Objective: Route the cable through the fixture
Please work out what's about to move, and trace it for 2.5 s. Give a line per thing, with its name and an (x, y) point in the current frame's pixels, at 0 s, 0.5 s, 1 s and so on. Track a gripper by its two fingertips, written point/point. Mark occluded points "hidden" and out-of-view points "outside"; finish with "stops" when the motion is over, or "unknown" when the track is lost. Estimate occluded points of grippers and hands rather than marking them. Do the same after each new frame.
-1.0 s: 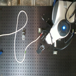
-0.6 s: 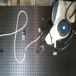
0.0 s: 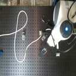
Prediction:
white cable: (31, 36) (31, 36) (32, 35) (32, 34) (32, 34) (32, 33)
robot's right gripper: (53, 35)/(54, 34) (54, 38)/(55, 37) (57, 34)/(57, 34) (57, 30)/(57, 30) (56, 31)/(57, 30) (56, 31)/(56, 31)

